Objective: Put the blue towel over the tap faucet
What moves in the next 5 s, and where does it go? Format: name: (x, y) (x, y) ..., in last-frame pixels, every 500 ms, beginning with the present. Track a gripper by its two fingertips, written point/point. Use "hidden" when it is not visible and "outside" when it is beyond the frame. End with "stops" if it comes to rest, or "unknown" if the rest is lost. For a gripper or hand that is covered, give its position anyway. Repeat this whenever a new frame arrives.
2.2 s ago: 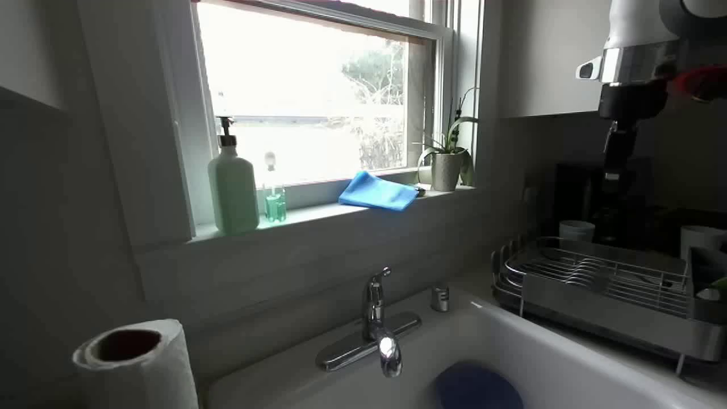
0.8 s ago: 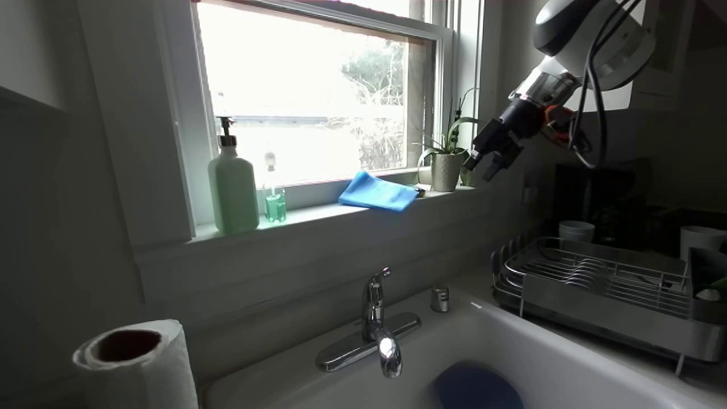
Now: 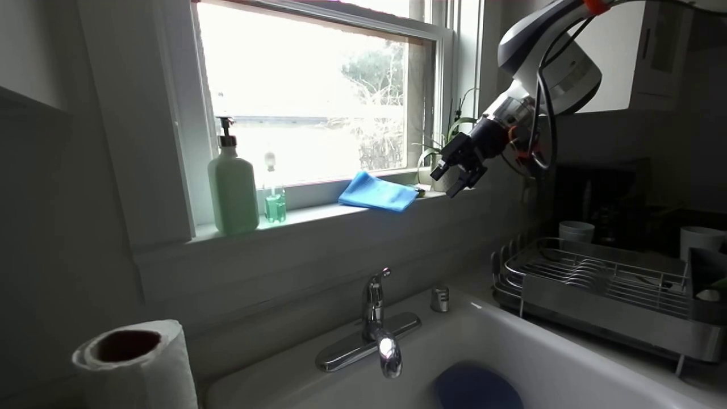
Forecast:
gripper: (450, 195)/(436, 179) (435, 206)/(419, 188) (426, 200)/(412, 183) (417, 196)/(411, 189) (417, 195)/(410, 186) (426, 202)/(411, 182) (423, 206)/(409, 187) (415, 200)/(409, 193) (412, 195)/(411, 194) stops

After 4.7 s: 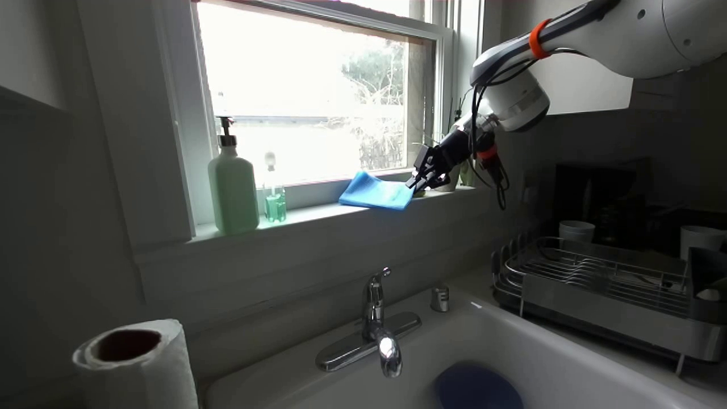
gripper: (413, 193)/(409, 189) (411, 191)/(410, 190) (415, 195)/(407, 185) (414, 192)/(408, 185) (420, 193)/(407, 175) (422, 188)/(407, 166) (424, 189)/(409, 168) (426, 192)/(412, 173) (421, 191)/(414, 183) (429, 193)/(421, 185) (428, 193)/(414, 179)

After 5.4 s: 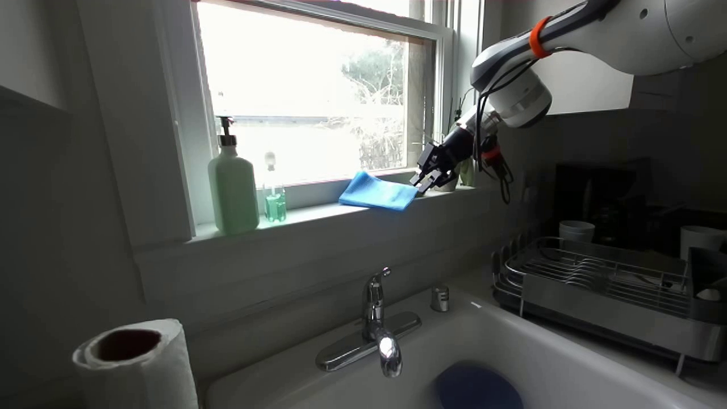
blue towel: (377, 193) (377, 193) (378, 193) (380, 189) (381, 181) (383, 170) (390, 154) (406, 158) (394, 147) (396, 156) (398, 166)
gripper: (421, 193)/(413, 186) (418, 192)/(418, 191) (417, 187)/(417, 187) (413, 172)/(412, 171) (401, 154)/(401, 153) (399, 132)/(399, 132) (397, 95)/(397, 94) (399, 78)/(398, 78) (399, 80)/(399, 80) (399, 81)/(399, 80) (388, 77)/(388, 76)

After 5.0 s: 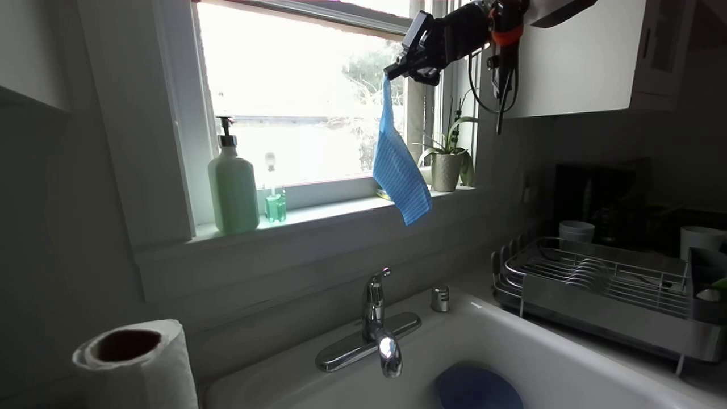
blue towel: (398, 166) (363, 192) (355, 227) (356, 230) (350, 213) (344, 195) (354, 240) (367, 300) (374, 330) (378, 344) (383, 347)
gripper: (388, 77)/(388, 76) (351, 76)/(350, 74) (353, 124)/(353, 124) (367, 164)/(366, 164) (370, 171)/(370, 171) (352, 123)/(352, 122) (353, 144)/(353, 143) (369, 206)/(368, 205) (399, 248)/(399, 248) (412, 271)/(412, 271) (431, 279)/(431, 278)

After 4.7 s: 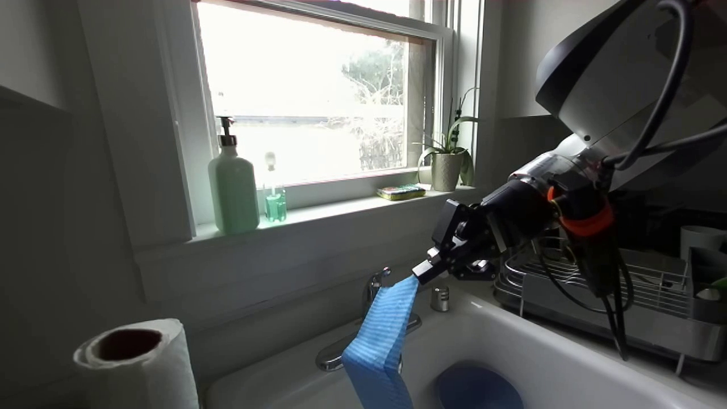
blue towel: (379, 351) (386, 344) (392, 337) (391, 333) (394, 322) (397, 322) (399, 332) (400, 335) (400, 338) (400, 345) (400, 345)
gripper: (418, 279)/(418, 279) (454, 282)/(454, 282) (472, 281)/(471, 280) (474, 286)/(474, 285) (472, 287)/(472, 286) (459, 281)/(458, 280) (453, 313)/(452, 313) (444, 322)/(443, 321) (435, 329)/(434, 328) (453, 361)/(452, 360) (458, 365)/(457, 364)

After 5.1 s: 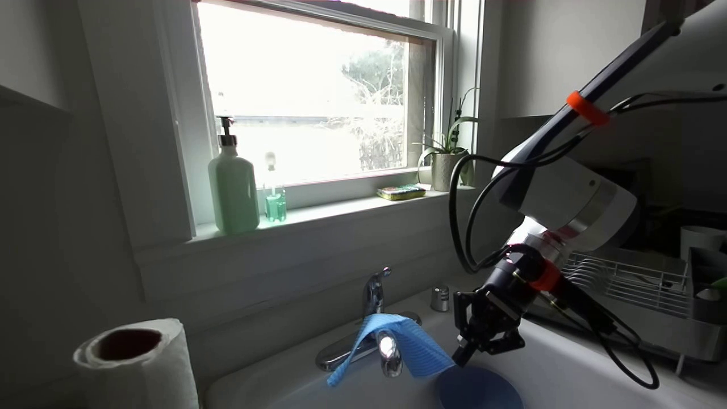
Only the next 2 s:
blue towel: (400, 345) (379, 344) stops
gripper: (459, 365)/(457, 364) (467, 371)/(450, 358) (482, 372)/(444, 341) (513, 348)/(469, 317) (550, 319)/(506, 290)

